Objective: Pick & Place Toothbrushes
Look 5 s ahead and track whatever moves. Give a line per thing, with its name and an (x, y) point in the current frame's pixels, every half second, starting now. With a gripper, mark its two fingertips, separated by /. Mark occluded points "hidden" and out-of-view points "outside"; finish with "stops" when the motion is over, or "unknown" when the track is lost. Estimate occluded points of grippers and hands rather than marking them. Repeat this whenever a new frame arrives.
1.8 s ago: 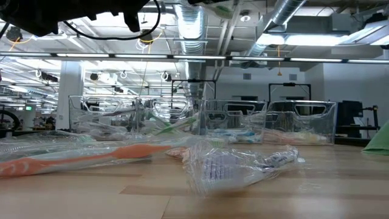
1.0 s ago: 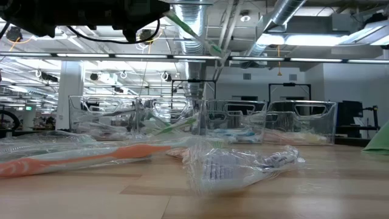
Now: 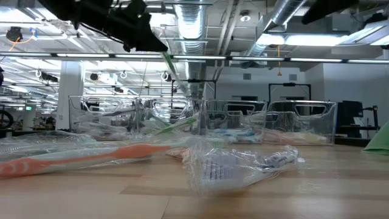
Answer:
wrapped green toothbrush: (175, 72) (175, 89) (175, 104) (174, 117) (173, 126) stops
robot's left gripper: (166, 50)/(166, 49) (171, 77)/(172, 77) (174, 86)/(175, 86) (174, 91)/(177, 92) (171, 92)/(179, 94) (177, 58)/(181, 59) (172, 61)/(172, 63) (158, 77)/(153, 78) (158, 72)/(152, 70) (158, 71)/(151, 70) (143, 94)/(136, 93)
robot's right gripper: (300, 23)/(301, 20) (308, 33)/(309, 35) (304, 35)/(306, 37) (303, 37)/(305, 39) (301, 41)/(303, 40) (297, 50)/(292, 52) (278, 45)/(273, 51) (239, 73)/(234, 70) (233, 93)/(226, 104) (189, 66)/(198, 85) (189, 116)/(204, 126)

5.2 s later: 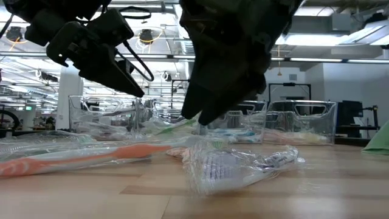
wrapped orange toothbrush with yellow bristles: (193, 153) (193, 153) (193, 153) (193, 152) (221, 124) (268, 78) (297, 62) (296, 91) (296, 120) (296, 134) (296, 134)
wrapped orange toothbrush with yellow bristles: (185, 150) (185, 150) (185, 150) (185, 150) (197, 146) (218, 140) (234, 138) (244, 141) (254, 144) (258, 145) (258, 145)
wrapped orange and white toothbrush: (97, 157) (97, 157) (97, 157) (97, 156) (98, 158) (99, 161) (100, 163) stops
wrapped purple toothbrush: (238, 168) (238, 168) (238, 168) (238, 168) (246, 168) (259, 168) (266, 167) stops
robot's left gripper: (142, 95)/(136, 93) (142, 95)/(136, 92) (143, 95)/(136, 92) (142, 97)/(135, 94) (138, 97)/(132, 93) (133, 94)/(124, 92) (141, 85)/(131, 86) (150, 82)/(141, 84) (156, 85)/(150, 87) (159, 88)/(155, 91) (159, 88)/(153, 89)
robot's right gripper: (187, 114)/(202, 122) (194, 116)/(215, 128) (187, 152)/(211, 158) (196, 182)/(215, 179) (230, 175)/(231, 174) (275, 85)/(275, 85) (307, 48)/(307, 48) (292, 79)/(292, 79) (297, 107)/(303, 106) (291, 101)/(299, 100) (283, 50)/(283, 58)

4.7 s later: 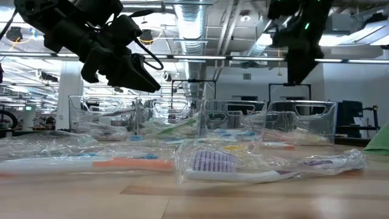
wrapped orange toothbrush with yellow bristles: (258, 145) (258, 145) (258, 145) (258, 145) (258, 145) (258, 145) (259, 145) (261, 146) (271, 146) (282, 116) (299, 76)
robot's right gripper: (289, 86)/(296, 87) (281, 47)/(277, 57) (268, 120)/(267, 114) (260, 139)/(261, 135) (257, 150)/(258, 144) (246, 159)/(250, 155) (244, 156)/(249, 153) (247, 157)/(251, 155) (254, 158)/(254, 158) (263, 121)/(263, 121) (293, 77)/(293, 77)

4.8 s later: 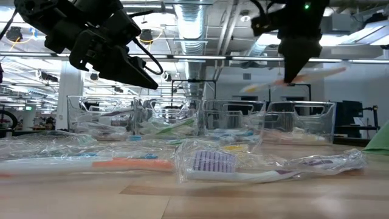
wrapped orange toothbrush with yellow bristles: (294, 80) (310, 69) (291, 99) (291, 117) (291, 131) stops
robot's left gripper: (156, 87)/(150, 86) (156, 87)/(150, 86) (156, 87)/(150, 85) (156, 87)/(150, 85) (121, 110)/(106, 108) (96, 46)/(74, 25) (132, 3)/outside (119, 95)/(95, 75) (115, 137)/(92, 131) (124, 138)/(105, 138) (116, 163)/(102, 166)
robot's right gripper: (286, 84)/(286, 84) (300, 72)/(300, 72) (284, 102)/(285, 102) (282, 108)/(292, 106) (279, 73)/(286, 72) (268, 35)/(267, 39) outside/(283, 7) outside/(308, 8) outside/(346, 23) outside outside

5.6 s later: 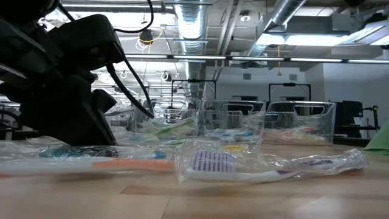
wrapped blue toothbrush: (83, 153) (71, 48) hidden hidden hidden hidden hidden hidden hidden hidden hidden
robot's left gripper: (115, 157)/(114, 157) (146, 77)/(145, 76) outside outside outside outside outside outside outside outside outside

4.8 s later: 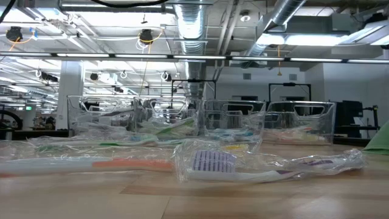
wrapped blue toothbrush: hidden (158, 12) (191, 44) (224, 76) (229, 117) (228, 130) stops
robot's left gripper: outside outside outside (141, 19)/(140, 4) (140, 32)/(139, 19) (137, 26)/(132, 11) (135, 33)/(128, 21) (129, 30)/(117, 16) (127, 35)/(115, 22) (126, 42)/(114, 28) (121, 47)/(107, 31)
robot's right gripper: outside outside outside (229, 50)/(229, 50) (220, 97)/(222, 98) (212, 81)/(220, 86) (215, 14)/(217, 28) (197, 92)/(202, 92) (184, 113)/(195, 115) (180, 145)/(195, 143) (184, 161)/(194, 160)

